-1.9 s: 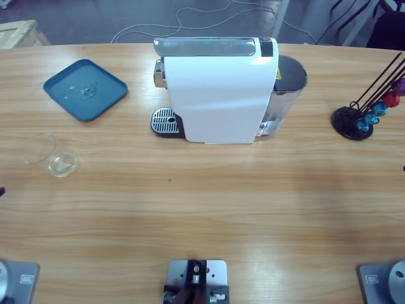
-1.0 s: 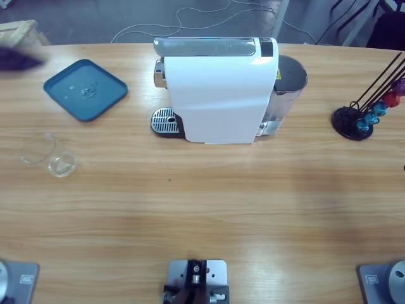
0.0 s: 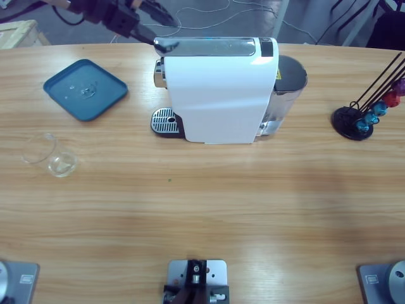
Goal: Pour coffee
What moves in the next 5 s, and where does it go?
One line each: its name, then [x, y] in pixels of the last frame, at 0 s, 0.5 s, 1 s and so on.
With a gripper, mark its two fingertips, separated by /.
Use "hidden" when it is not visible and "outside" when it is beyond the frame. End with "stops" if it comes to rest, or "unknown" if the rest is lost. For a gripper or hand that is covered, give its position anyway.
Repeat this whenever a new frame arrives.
purple coffee capsule: [400, 87] [400, 87] [400, 87] [400, 87] [400, 87] [399, 86] [401, 87] [400, 87] [400, 86] [399, 61] [398, 35]
silver coffee machine lever: [204, 47] [211, 27] [254, 15] stops
robot's left gripper: [155, 28]/[155, 28] outside outside [15, 63]/[56, 98] [16, 62]/[58, 97] [21, 60]/[63, 94] [26, 62]/[67, 96] [27, 63]/[69, 98] [29, 65]/[71, 99] [30, 66]/[71, 100] [32, 70]/[73, 104]
robot's right gripper: [398, 113]/outside [398, 113]/outside outside [372, 48]/[393, 48] [376, 52]/[384, 53] [379, 48]/[381, 48] [366, 51]/outside [377, 53]/[395, 57] [377, 53]/[382, 54] [379, 48]/[379, 48] outside

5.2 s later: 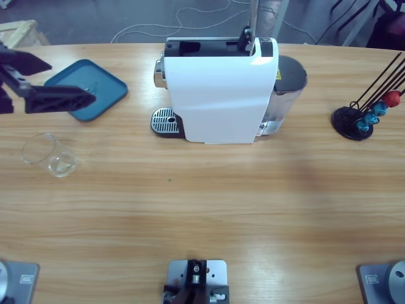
purple coffee capsule: [397, 25] [321, 26] [244, 28] [182, 30] [182, 40] hidden hidden hidden hidden hidden hidden
silver coffee machine lever: [254, 15] [254, 15] [254, 15] [254, 15] [254, 15] [254, 15] [254, 15] [249, 16] [224, 23] [204, 33] [204, 44]
robot's left gripper: [30, 68]/[71, 102] [16, 79]/[56, 114] [17, 78]/[57, 112] [21, 80]/[61, 112] [27, 82]/[67, 113] [27, 81]/[67, 112] [24, 79]/[64, 110] [17, 76]/[56, 109] [17, 76]/[56, 110] stops
robot's right gripper: outside outside [150, 0]/[150, 0] [160, 18]/[160, 18] [158, 37]/[164, 14] [166, 25]/[170, 12] [204, 7]/[204, 7] outside outside [145, 12]/[145, 12] [151, 42]/[151, 42]

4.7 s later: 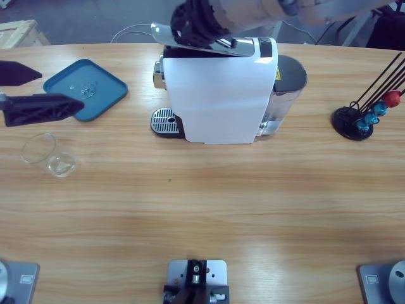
clear glass cup: [50, 155] [50, 155] [50, 155] [50, 155] [52, 156] [47, 156] [49, 156] [50, 156] [51, 153] [59, 144] [96, 149]
robot's left gripper: [17, 77]/[57, 110] [23, 98]/[61, 115] outside/[16, 155] outside/[39, 162] [12, 165]/[61, 160] [9, 157]/[51, 151] [8, 158]/[57, 153] [38, 163]/[47, 161] [43, 162]/[43, 162] [42, 151]/[42, 151] [92, 113]/[92, 113]
robot's right gripper: [151, 26]/[151, 26] [119, 62]/[169, 67] [213, 37]/[275, 18] [357, 77]/[402, 57] [352, 98]/[397, 76] [349, 105]/[394, 84] [347, 112]/[392, 90] [362, 117]/[404, 95] [365, 114]/outside [400, 91]/outside outside

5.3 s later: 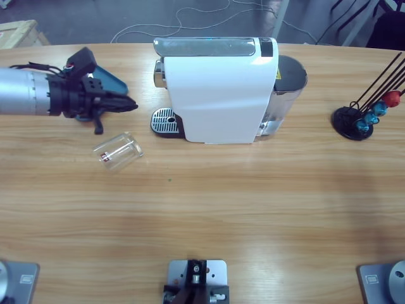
clear glass cup: [118, 151] [125, 161] [135, 174] [137, 167] [139, 161] [149, 152] [149, 152] [143, 152] [144, 148] [147, 142] [161, 154]
robot's left gripper: [121, 100]/[124, 110] [27, 112]/[53, 151] [71, 158]/[80, 212] [101, 159]/[103, 183] [108, 166]/[108, 166] [116, 162]/[116, 162] [114, 140]/[124, 192] [98, 119]/[97, 172] [118, 129]/[129, 160] [123, 142]/[123, 142] [142, 157]/[142, 157]

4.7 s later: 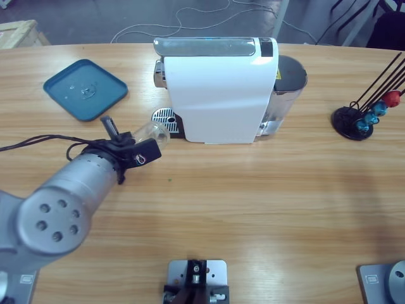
clear glass cup: [148, 140] [169, 163] [176, 180] [174, 188] [173, 187] [171, 186] [168, 184] stops
robot's left gripper: [124, 141]/[124, 141] [145, 160]/[145, 160] [162, 155]/[162, 155] [126, 130]/[141, 184] [135, 158]/[145, 207] [125, 172]/[139, 219] [97, 137]/[154, 190] [41, 135]/[93, 145] [88, 256]/[130, 205] [111, 237]/[148, 185] [136, 219]/[171, 171]

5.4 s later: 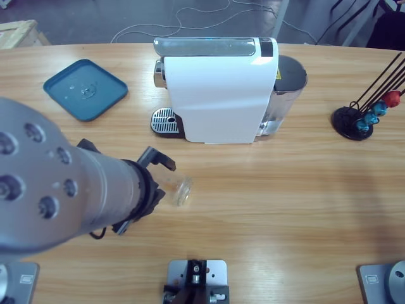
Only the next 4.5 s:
clear glass cup: [168, 184] [168, 184] [166, 188] [165, 191] [165, 191] [164, 190] [160, 184] [157, 158] [157, 145] [159, 143]
robot's left gripper: [130, 217]/[164, 172] [133, 217]/[166, 175] [135, 213]/[164, 176] [138, 214]/[167, 174] [142, 214]/[167, 173] [150, 206]/[162, 185] [155, 194]/[167, 179] [141, 166]/[141, 166] [103, 145]/[153, 150] [76, 154]/[102, 196]

